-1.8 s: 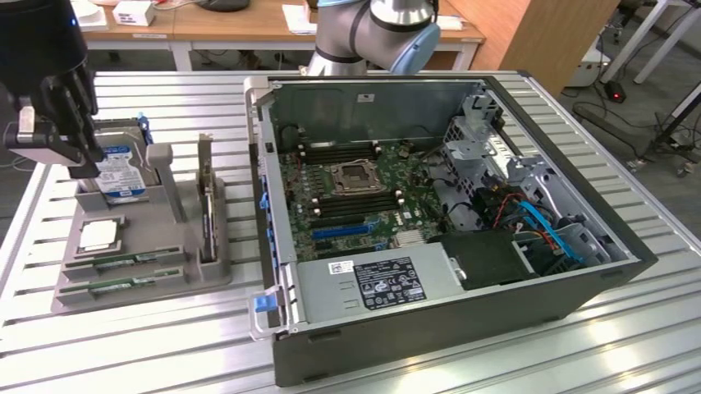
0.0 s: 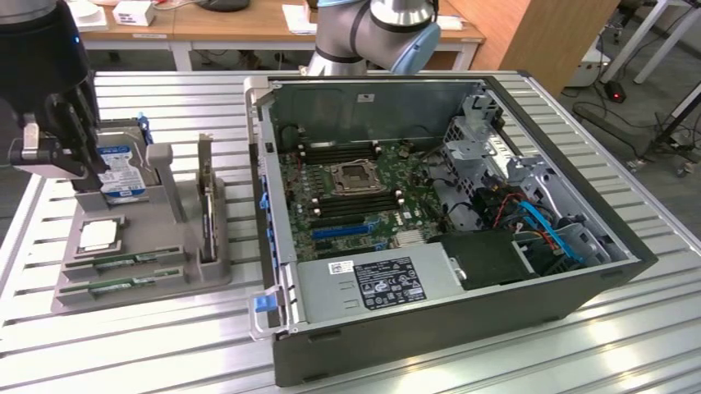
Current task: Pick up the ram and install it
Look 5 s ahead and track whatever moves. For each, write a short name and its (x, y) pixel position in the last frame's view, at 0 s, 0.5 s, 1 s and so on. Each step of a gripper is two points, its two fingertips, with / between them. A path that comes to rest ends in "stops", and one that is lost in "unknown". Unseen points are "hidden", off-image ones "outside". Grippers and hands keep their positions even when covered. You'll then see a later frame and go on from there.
gripper: (94, 174)/(90, 188) (96, 178)/(93, 191) (99, 182)/(95, 195) (101, 186)/(97, 200) (103, 190)/(100, 204) (105, 193)/(101, 207) (105, 194)/(101, 208) (104, 198)/(100, 212) (103, 204)/(99, 218) stops

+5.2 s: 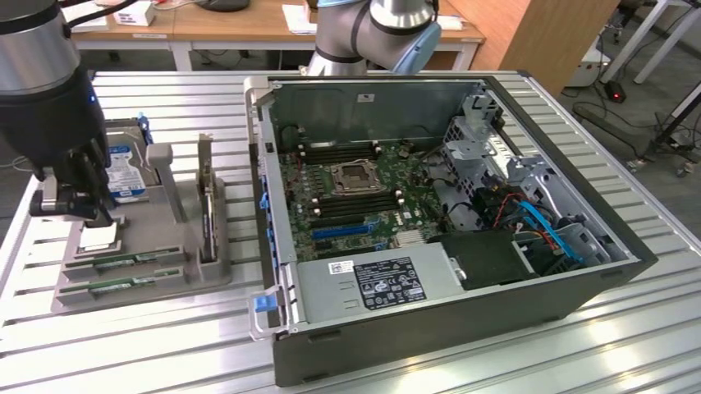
gripper: (105, 210)/(101, 224) (107, 214)/(104, 228) (109, 218)/(106, 232) (111, 221)/(108, 235) (111, 223)/(108, 237) (110, 227)/(107, 241) (110, 229)/(106, 244) (111, 230)/(107, 245) (113, 235)/(110, 249) (115, 238)/(112, 253) (116, 236)/(111, 255)

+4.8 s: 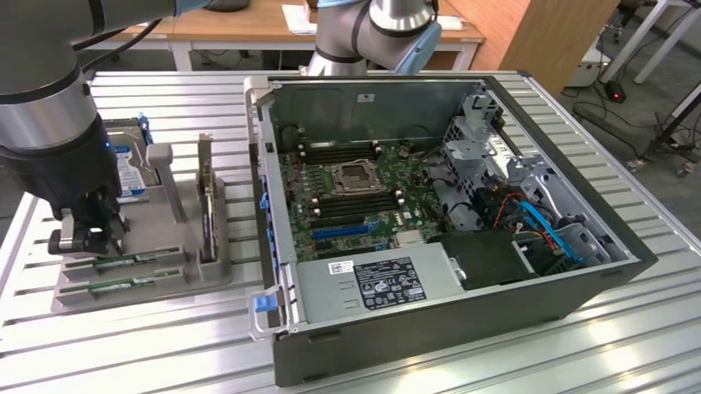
gripper: (116, 236)/(111, 255) (116, 236)/(111, 255) (116, 236)/(112, 256) (117, 238)/(113, 258) (118, 240)/(114, 260) (120, 242)/(115, 262) (120, 243)/(115, 263) (119, 244)/(115, 264) (121, 247)/(117, 267) stops

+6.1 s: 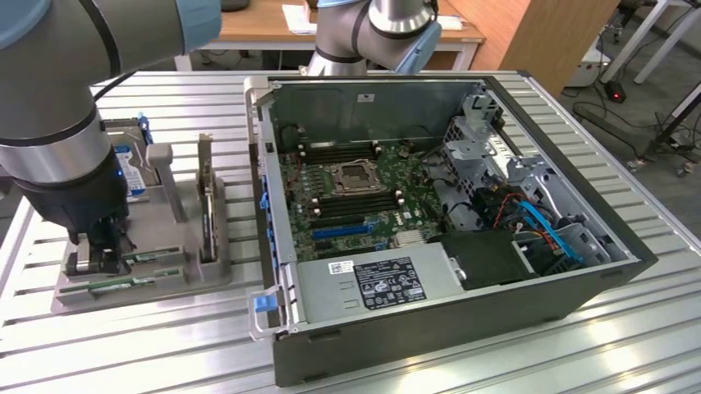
gripper: (123, 253)/(120, 273) (125, 256)/(122, 275) (126, 258)/(123, 277) (127, 260)/(125, 279) (128, 262)/(126, 281) (129, 264)/(127, 282) (130, 266)/(128, 284) (131, 267)/(129, 286) (132, 267)/(129, 285) (136, 266)/(134, 285) (140, 266)/(138, 284)

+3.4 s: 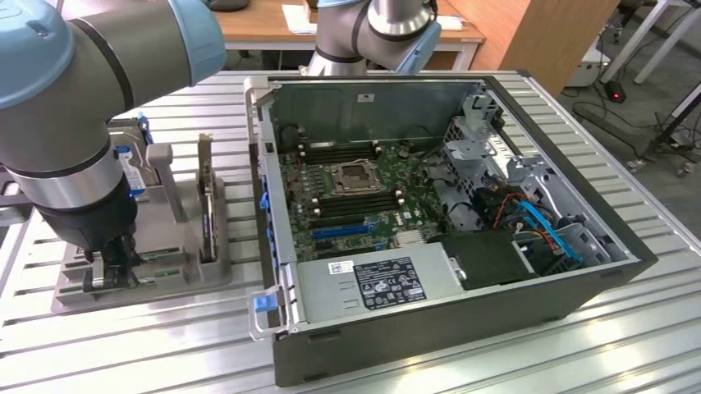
gripper: (131, 267)/(129, 285) (131, 267)/(129, 285) (135, 266)/(133, 285) (139, 266)/(137, 284) (143, 265)/(141, 284) stops

